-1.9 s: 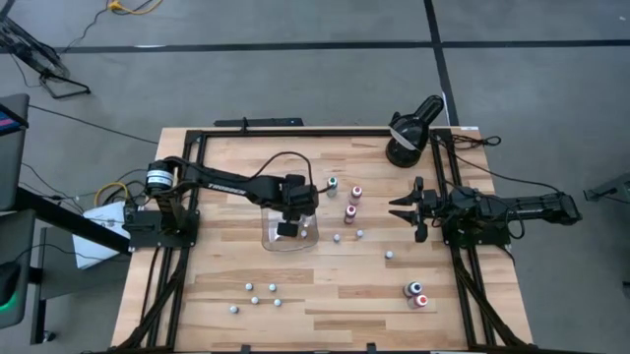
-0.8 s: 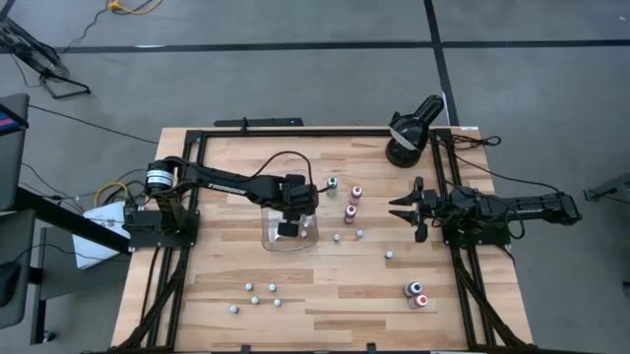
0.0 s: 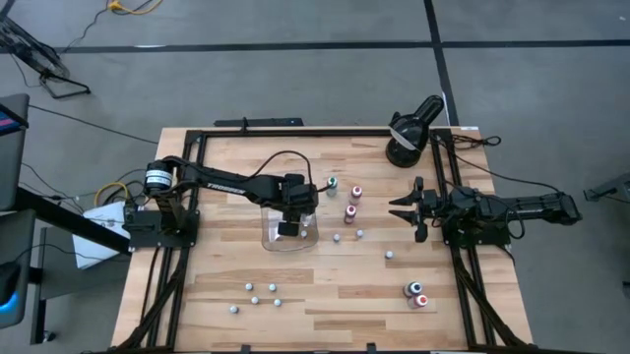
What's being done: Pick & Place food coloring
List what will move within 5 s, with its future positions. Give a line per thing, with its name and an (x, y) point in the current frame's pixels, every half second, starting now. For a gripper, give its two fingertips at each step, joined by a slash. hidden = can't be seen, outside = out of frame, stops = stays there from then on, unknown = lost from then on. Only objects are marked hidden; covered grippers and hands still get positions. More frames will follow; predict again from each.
robot's left gripper: (301, 204)/(300, 212) (306, 195)/(305, 203) (296, 178)/(296, 188) (278, 183)/(278, 193) (250, 235)/(247, 244) (224, 264)/(219, 273) (214, 280)/(208, 287) (224, 294)/(217, 300) (235, 306)/(227, 311) (242, 308)/(235, 313) (240, 310)/(237, 312)

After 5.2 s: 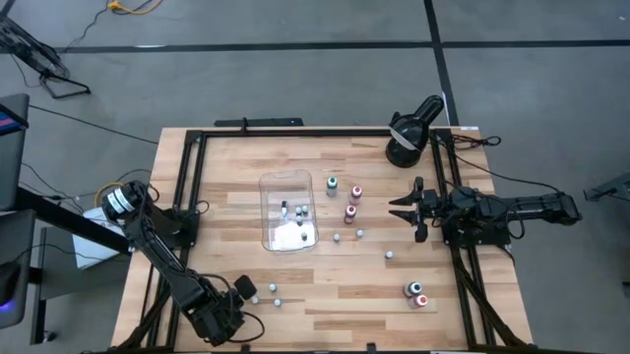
small white-capped food coloring bottle: hidden hidden (216, 281) (235, 250) hidden hidden hidden hidden hidden hidden hidden
robot's left gripper: (240, 309)/(236, 312) (231, 301)/(227, 305) (224, 283)/(221, 288) (244, 255)/(242, 260) (259, 194)/(261, 199) (261, 177)/(264, 180) (295, 188)/(296, 192) (300, 196)/(301, 200) (299, 194)/(301, 198) (302, 198)/(301, 202) (306, 200)/(304, 204)

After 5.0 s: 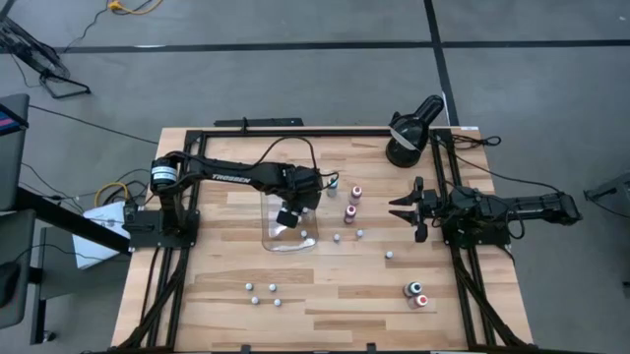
robot's left gripper: (306, 200)/(304, 204) (303, 198)/(301, 202) (302, 198)/(301, 203) (303, 198)/(300, 204) (303, 197)/(300, 204) (301, 193)/(299, 200) (293, 203)/(292, 211) (249, 252)/(242, 258) (212, 283)/(203, 286) (221, 285)/(213, 290) (235, 290)/(228, 294)

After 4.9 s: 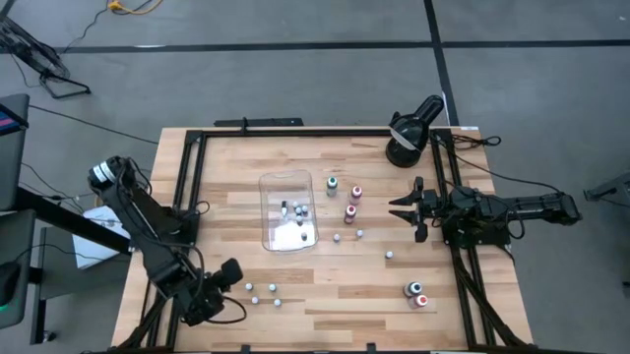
small white-capped food coloring bottle: (249, 287) (249, 287) hidden hidden hidden hidden (248, 280) (252, 242) (279, 225) (300, 220) (306, 219)
robot's left gripper: (231, 291)/(224, 296) (247, 284)/(241, 289) (252, 286)/(246, 290) (252, 291)/(247, 294) (246, 297)/(244, 299) (247, 298)/(245, 300) (255, 281)/(253, 284) (264, 240)/(263, 243) (287, 223)/(287, 225) (310, 217)/(311, 220) (316, 215)/(316, 217)

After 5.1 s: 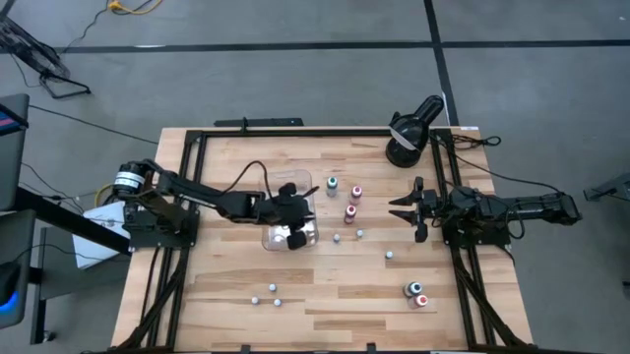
small white-capped food coloring bottle: (306, 219) hidden hidden (310, 230) (310, 230) (310, 231) (310, 236) (310, 240) stops
robot's left gripper: (314, 214)/(315, 217) (312, 213)/(312, 216) (314, 217)/(314, 220) (314, 223)/(314, 225) (314, 222)/(314, 226) (314, 224)/(314, 227) (314, 226)/(314, 229) (314, 227)/(314, 231) (315, 221)/(313, 230) (313, 220)/(312, 228) (303, 223)/(300, 231)

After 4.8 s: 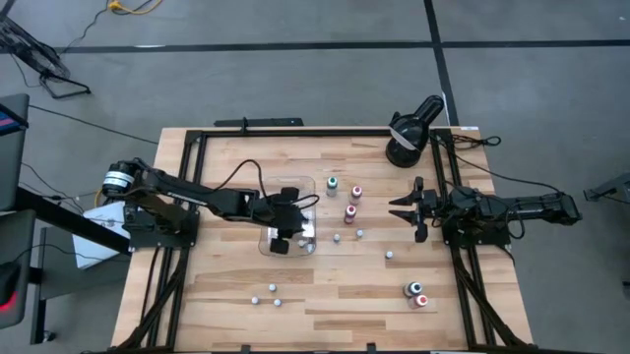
robot's left gripper: (308, 220)/(306, 229) (286, 238)/(281, 246) (249, 261)/(243, 268) (222, 294)/(214, 298) (243, 302)/(236, 308) (256, 299)/(250, 305) (259, 296)/(253, 302) (259, 299)/(253, 304) (259, 297)/(253, 302) (261, 298)/(254, 303) (251, 313)/(244, 319)

